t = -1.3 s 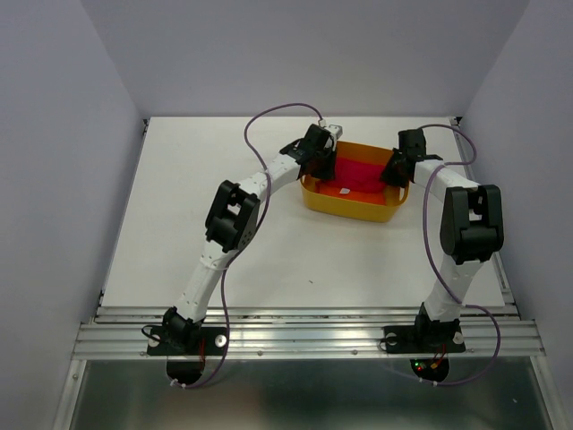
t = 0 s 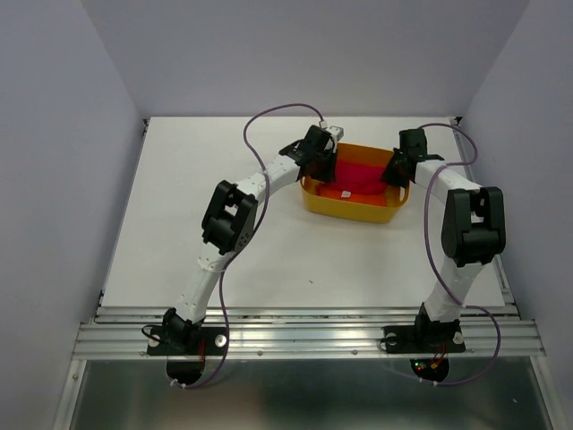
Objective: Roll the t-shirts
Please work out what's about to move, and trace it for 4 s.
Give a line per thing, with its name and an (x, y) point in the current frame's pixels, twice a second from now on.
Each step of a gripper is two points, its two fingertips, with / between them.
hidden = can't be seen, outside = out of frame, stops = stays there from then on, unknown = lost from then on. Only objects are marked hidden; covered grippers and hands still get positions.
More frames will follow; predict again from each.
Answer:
robot's left gripper: (331, 178)/(333, 179) (333, 171)/(335, 172) (332, 172)/(334, 173) (325, 175)/(336, 178) (318, 175)/(333, 179) (332, 157)/(332, 157) (333, 177)/(333, 177) (331, 179)/(331, 179) (329, 139)/(331, 140)
robot's right gripper: (385, 180)/(386, 181) (389, 169)/(389, 170) (386, 175)/(387, 176) (385, 174)/(387, 175) (385, 156)/(398, 164) (383, 154)/(384, 154) (377, 176)/(377, 176) (374, 169)/(382, 173) (393, 133)/(420, 147)

